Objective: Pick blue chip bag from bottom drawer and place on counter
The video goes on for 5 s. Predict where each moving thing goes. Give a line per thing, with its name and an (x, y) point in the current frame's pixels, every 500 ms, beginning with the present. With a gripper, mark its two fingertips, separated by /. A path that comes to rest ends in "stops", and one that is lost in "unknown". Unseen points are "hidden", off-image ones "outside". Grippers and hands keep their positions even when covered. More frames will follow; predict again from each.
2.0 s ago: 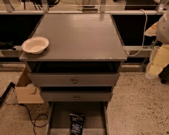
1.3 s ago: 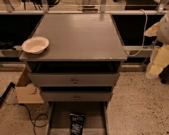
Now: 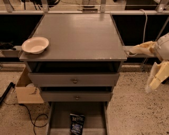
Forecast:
robot gripper: (148, 91)/(130, 50) (143, 95)/(127, 55) (137, 104)/(123, 64) (130, 116)/(119, 76) (124, 121)/(118, 80) (119, 123)/(118, 82) (118, 123)/(119, 83) (113, 123)/(119, 84) (104, 123)/(120, 85) (103, 119)/(120, 84) (102, 118)/(120, 84)

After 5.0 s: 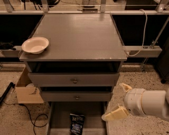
robot gripper: (102, 118)/(120, 84) (111, 115)/(128, 87) (119, 114)/(135, 89) (118, 118)/(135, 94) (113, 121)/(129, 97) (108, 118)/(124, 99) (102, 114)/(118, 99) (99, 114)/(115, 99) (91, 114)/(105, 100) (88, 115)/(101, 102) (87, 116)/(101, 103)

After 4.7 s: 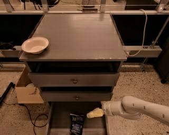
robot gripper: (87, 116)/(101, 102) (87, 117)/(101, 103) (85, 118)/(98, 105) (81, 119)/(95, 106) (77, 120)/(92, 106) (74, 119)/(89, 106) (75, 120)/(91, 107) (76, 120)/(93, 108) (74, 121)/(91, 109) (72, 123)/(89, 111) (72, 125)/(89, 114)

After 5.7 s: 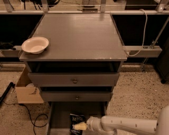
robot gripper: (73, 127)/(91, 117) (71, 129)/(88, 118) (67, 131)/(85, 120) (68, 130)/(85, 119) (70, 129)/(87, 119) (72, 127)/(89, 119) (74, 127)/(90, 120) (71, 128)/(87, 121) (70, 129)/(86, 121) (68, 129)/(84, 121) (69, 128)/(85, 120)

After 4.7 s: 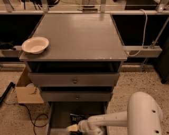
robot gripper: (67, 129)/(83, 121) (70, 127)/(86, 120) (71, 126)/(87, 120) (72, 126)/(87, 120) (71, 126)/(87, 119) (72, 125)/(88, 118) (75, 124)/(90, 117) (74, 125)/(89, 118) (72, 126)/(87, 119) (70, 128)/(86, 120) (68, 127)/(84, 120)

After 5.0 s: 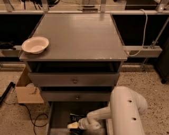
robot gripper: (68, 127)/(84, 120) (67, 126)/(83, 119) (68, 126)/(84, 119) (68, 126)/(84, 121) (68, 127)/(84, 121) (68, 128)/(84, 122) (70, 128)/(83, 123) (73, 128)/(80, 125) (74, 128)/(79, 126) stops

